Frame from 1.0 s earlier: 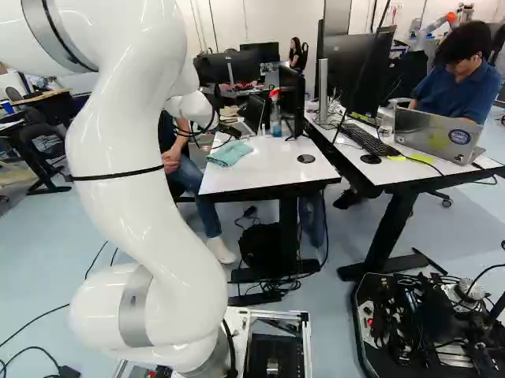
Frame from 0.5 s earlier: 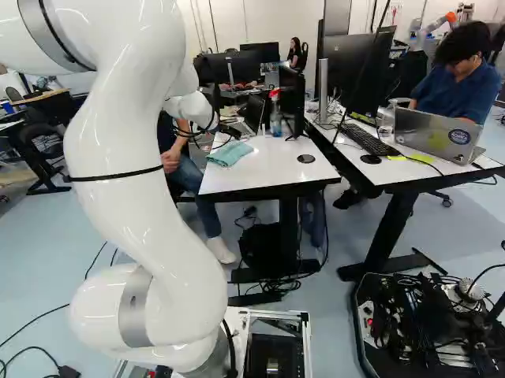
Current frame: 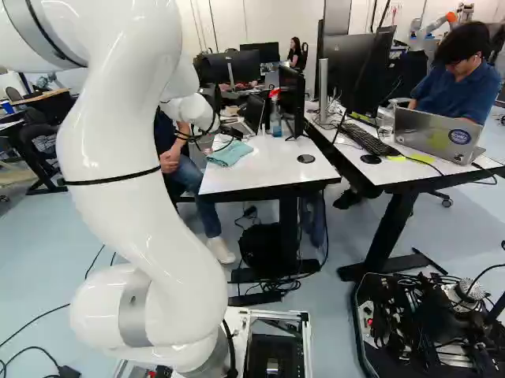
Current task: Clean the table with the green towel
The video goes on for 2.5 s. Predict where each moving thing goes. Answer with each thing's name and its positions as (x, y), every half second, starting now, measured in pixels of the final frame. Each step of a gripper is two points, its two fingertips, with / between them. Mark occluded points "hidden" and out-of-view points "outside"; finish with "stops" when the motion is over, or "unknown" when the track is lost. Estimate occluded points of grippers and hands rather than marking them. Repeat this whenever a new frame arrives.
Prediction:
robot's right gripper: (216, 135)/(242, 140) (218, 138)/(245, 142) (221, 143)/(250, 146) (222, 153)/(253, 154) (221, 162)/(254, 163) (219, 169)/(253, 170)

